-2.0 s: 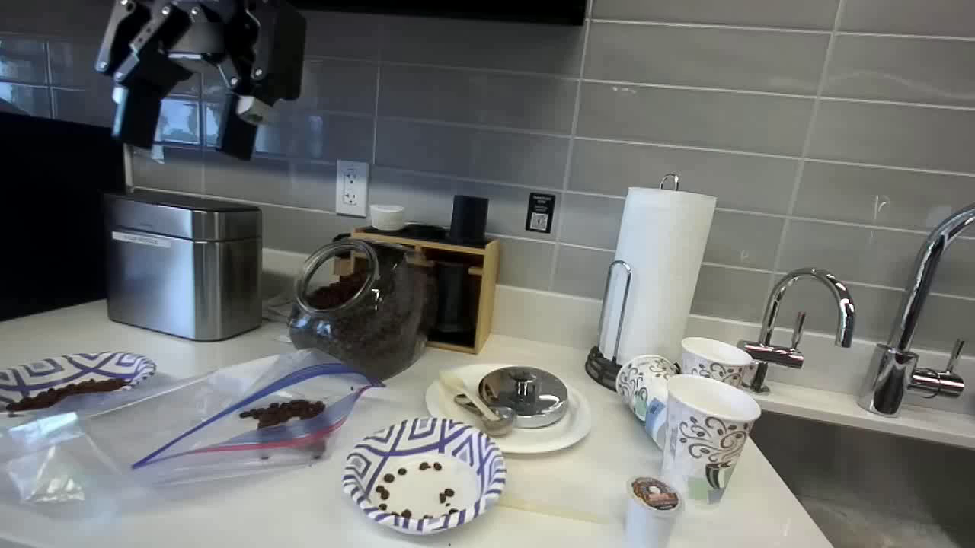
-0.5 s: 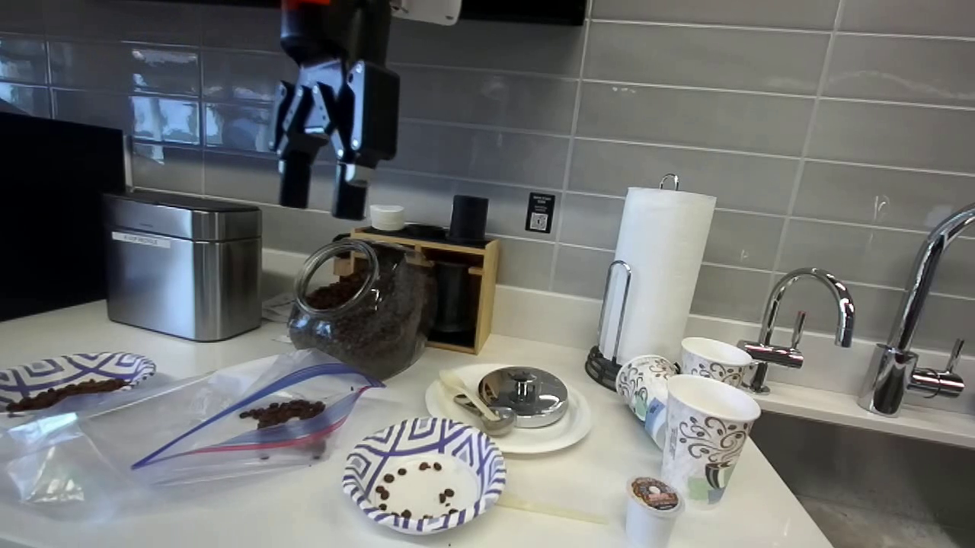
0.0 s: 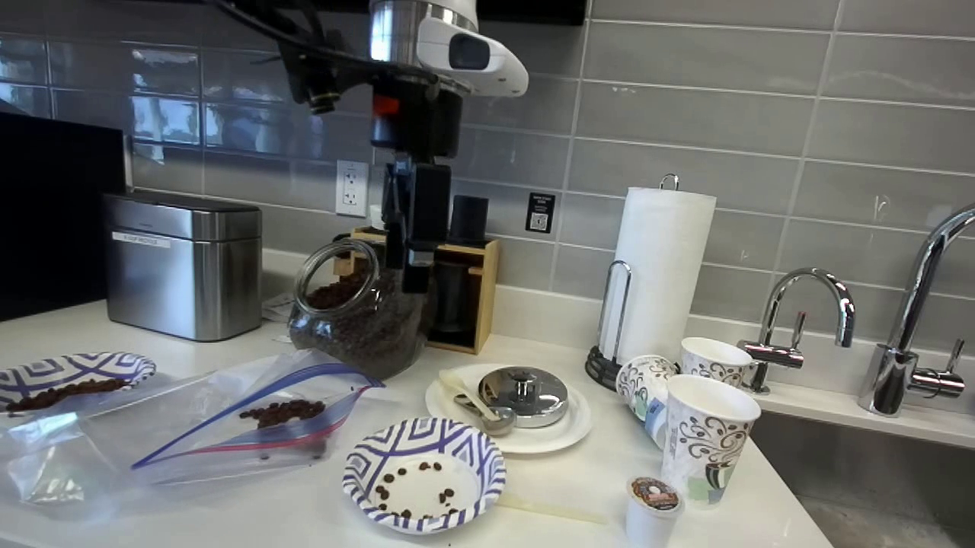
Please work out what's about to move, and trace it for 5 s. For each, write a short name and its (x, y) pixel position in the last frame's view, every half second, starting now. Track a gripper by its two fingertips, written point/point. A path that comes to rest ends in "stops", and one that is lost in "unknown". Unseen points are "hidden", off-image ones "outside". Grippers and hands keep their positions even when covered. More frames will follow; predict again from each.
gripper: (415, 293)/(396, 270) (425, 313)/(421, 289) (429, 314)/(425, 289) (442, 336)/(437, 305) (453, 360)/(448, 326) (455, 374)/(452, 341) (457, 391)/(457, 358) (465, 397)/(466, 364) (465, 393)/(467, 360) (471, 397)/(471, 364) (474, 405)/(474, 371)

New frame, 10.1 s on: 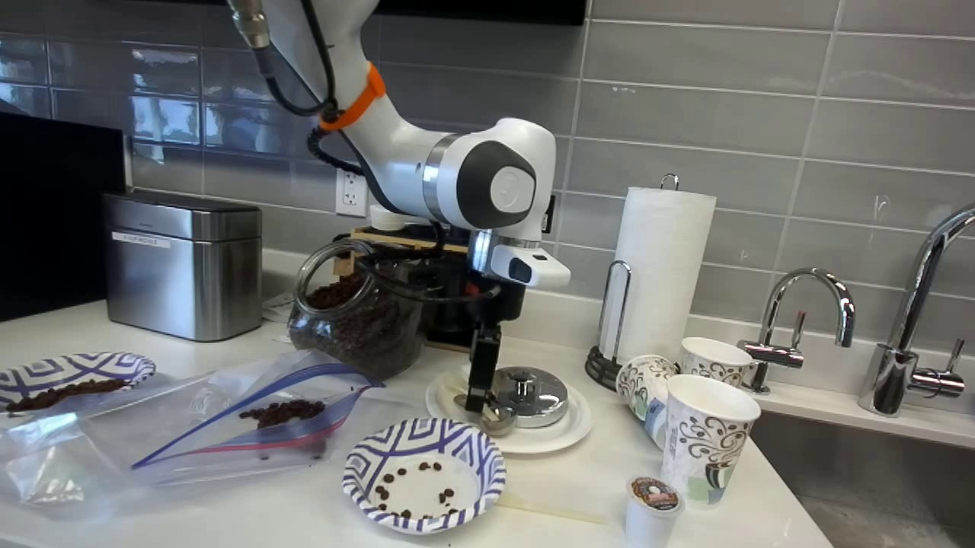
cream plastic spoon: (468, 394) (468, 394) (469, 395) (470, 396) (473, 397) (479, 399) (494, 392) (492, 377) (471, 375) (457, 382) (451, 394)
metal coffee scoop: (486, 414) (486, 414) (486, 414) (486, 415) (487, 416) (492, 417) (509, 413) stops
gripper: (475, 411)/(477, 383) (475, 411)/(479, 383) (473, 411)/(477, 387) (473, 409)/(476, 387) (468, 408)/(470, 394) (469, 401)/(470, 395) (471, 393)/(472, 392) (469, 375)/(470, 373) (450, 365)/(450, 363) (442, 384)/(443, 376) (453, 386)/(455, 357)

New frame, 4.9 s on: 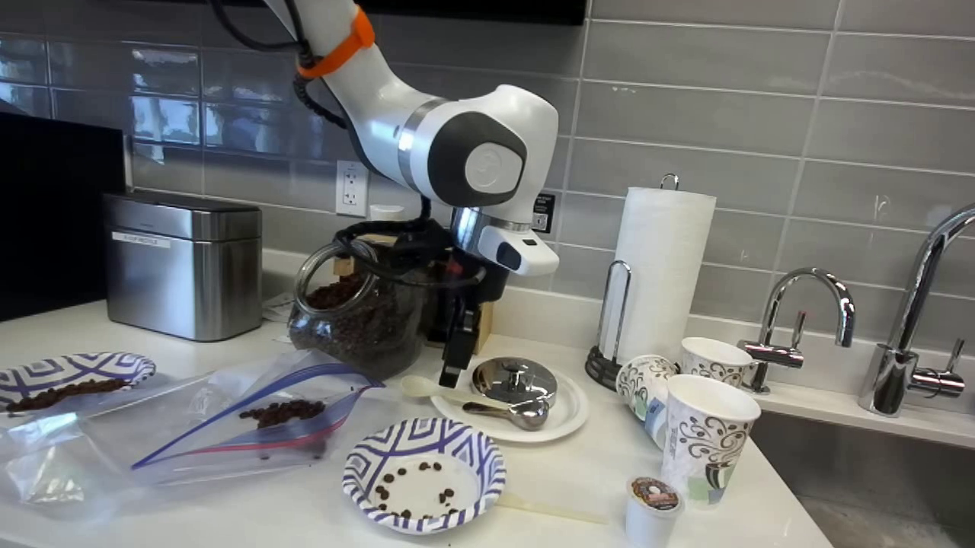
cream plastic spoon: (451, 394) (451, 394) (451, 394) (451, 394) (451, 393) (450, 374) (448, 342) (430, 281) (420, 265) (412, 239) (441, 261)
gripper: (448, 386)/(450, 363) (458, 390)/(461, 354) (456, 403)/(458, 366) (466, 412)/(466, 378) (469, 409)/(469, 397) (476, 401)/(476, 396) (472, 356)/(472, 351) (450, 294)/(452, 289) (437, 277)/(440, 271) (435, 250)/(435, 244) (456, 266)/(458, 260)

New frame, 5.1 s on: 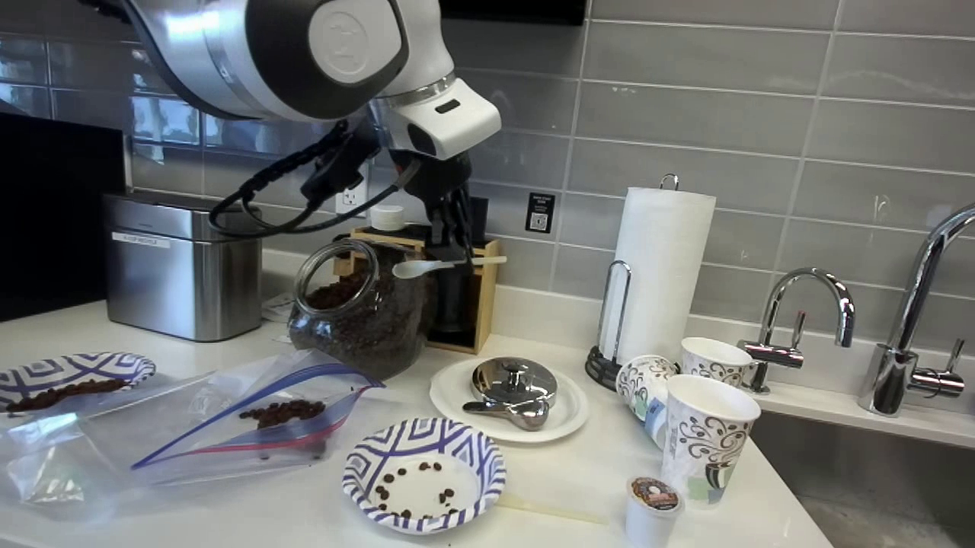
cream plastic spoon: (445, 265) (399, 241) (349, 245) (347, 254) (355, 263) (360, 260) (360, 258) (361, 258) (360, 269) (355, 279) (360, 279)
gripper: (467, 273)/(468, 266) (428, 250)/(430, 244) (362, 256)/(366, 251) (367, 256)/(370, 251) (374, 268)/(377, 264) (390, 259)/(391, 254) (385, 259)/(387, 254) (381, 256)/(383, 252) (383, 269)/(385, 264) (369, 280)/(374, 275) (374, 280)/(380, 275)

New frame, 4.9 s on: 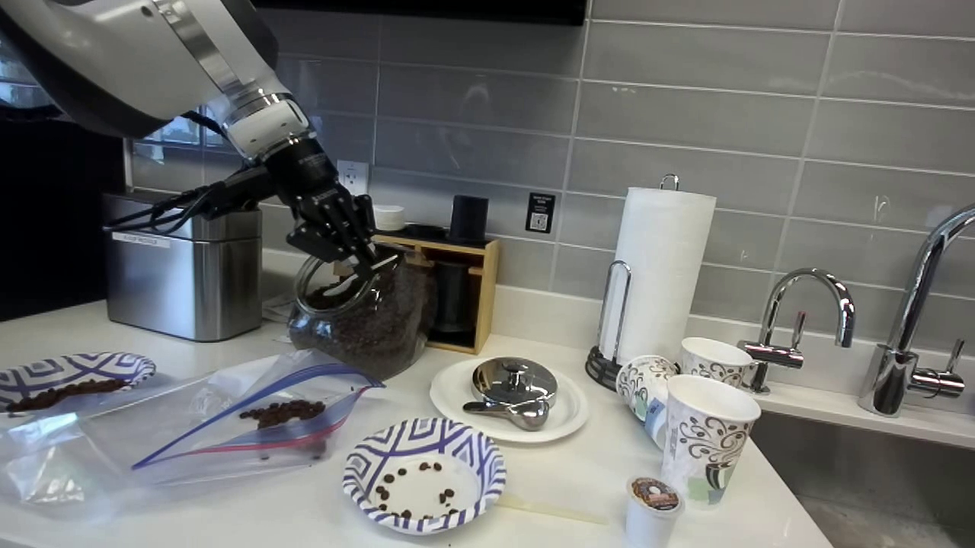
cream plastic spoon: (356, 279) (367, 279) (367, 279) (368, 285) (371, 287) (371, 288) (357, 293) (345, 290) (344, 295) stops
gripper: (372, 278)/(377, 274) (382, 279)/(387, 275) (380, 281)/(386, 277) (381, 287)/(388, 284) (385, 289)/(391, 285) (383, 289)/(389, 285) (369, 295)/(376, 291) (354, 292)/(362, 289) (351, 297)/(360, 294) (355, 298)/(363, 295) (346, 301)/(355, 299)

